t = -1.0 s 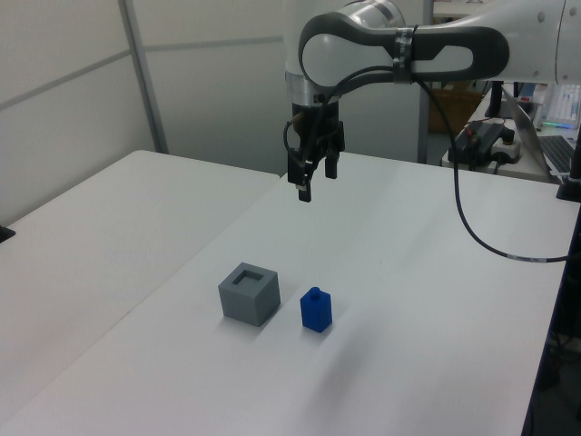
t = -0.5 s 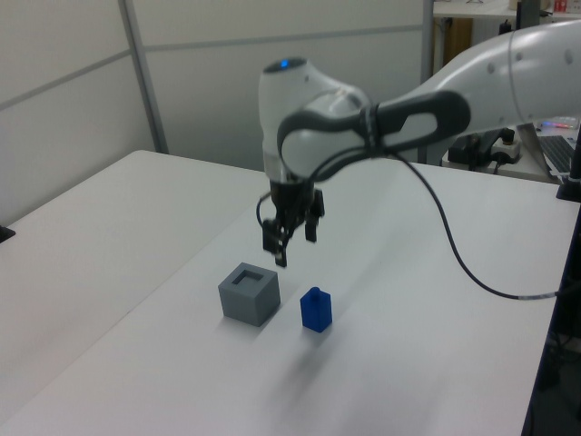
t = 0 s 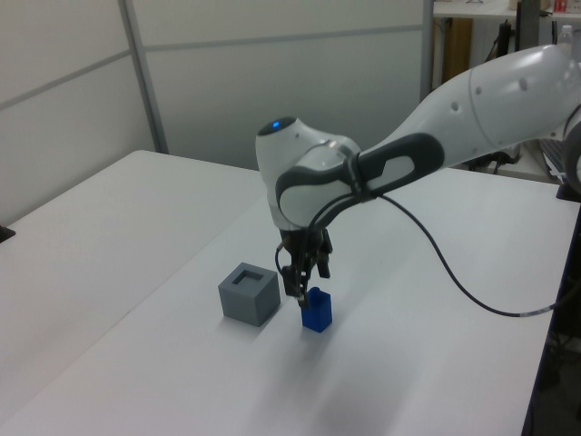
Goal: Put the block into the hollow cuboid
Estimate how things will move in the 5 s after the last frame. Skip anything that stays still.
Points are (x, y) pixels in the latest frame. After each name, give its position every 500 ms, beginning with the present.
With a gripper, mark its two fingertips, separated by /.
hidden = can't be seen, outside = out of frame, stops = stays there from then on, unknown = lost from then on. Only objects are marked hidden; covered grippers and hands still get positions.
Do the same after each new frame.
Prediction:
blue block with knob: (316, 310) (313, 307) (293, 282) (253, 243) (243, 260) (247, 263) (255, 264) (250, 266) stops
gripper: (325, 279)/(306, 306) (322, 296)/(309, 315) (300, 267)/(289, 281) (259, 227)/(250, 241) (251, 249)/(240, 262) (255, 253)/(243, 265) (263, 250)/(250, 262) (279, 244)/(257, 266) (335, 188)/(313, 208) (345, 185)/(322, 209) (345, 185)/(322, 210)

